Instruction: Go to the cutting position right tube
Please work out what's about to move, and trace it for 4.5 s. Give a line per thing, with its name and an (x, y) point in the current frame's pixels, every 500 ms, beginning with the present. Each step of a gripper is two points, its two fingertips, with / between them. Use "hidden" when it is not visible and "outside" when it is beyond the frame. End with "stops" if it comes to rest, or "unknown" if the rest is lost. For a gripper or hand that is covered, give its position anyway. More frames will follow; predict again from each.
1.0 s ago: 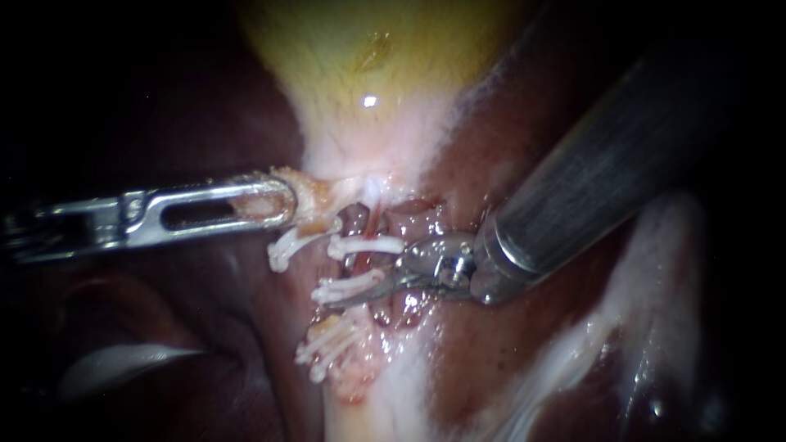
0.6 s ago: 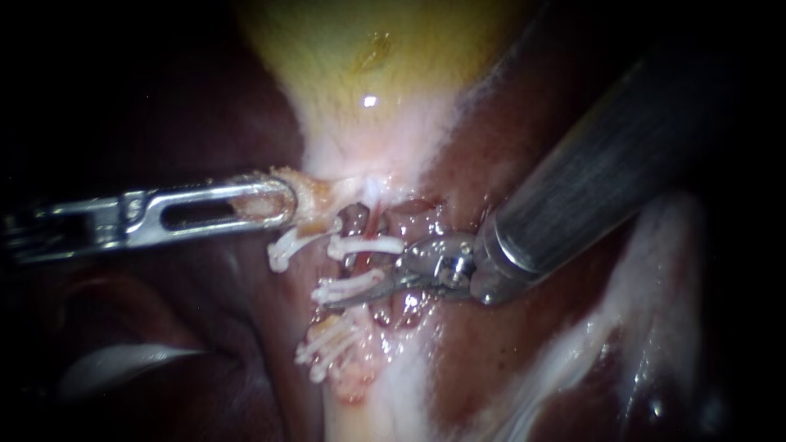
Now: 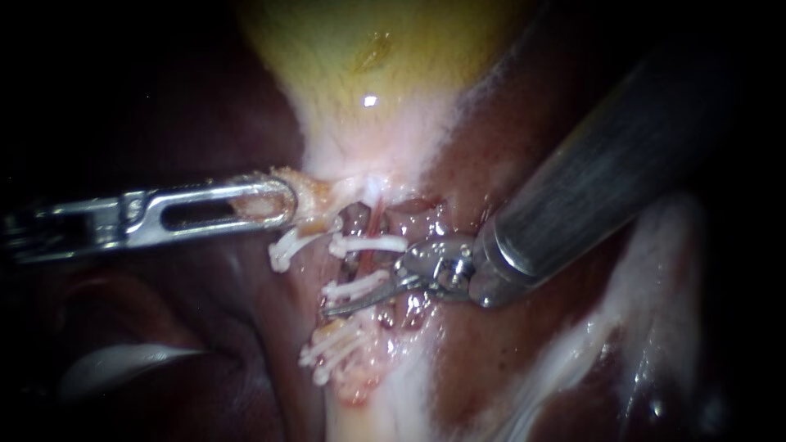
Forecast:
thin red tube with white clips: (366, 259) (376, 258) (386, 260) (386, 261) (385, 263) (381, 264) (373, 264) stops
right gripper: (323, 313)/(330, 306) (329, 314)/(336, 308) (357, 277)/(360, 275) (356, 285)/(360, 280) (352, 296)/(358, 279) (350, 307)/(353, 275) (344, 313)/(341, 275) (338, 318)/(328, 274) (331, 315)/(318, 271) (332, 311)/(317, 268)

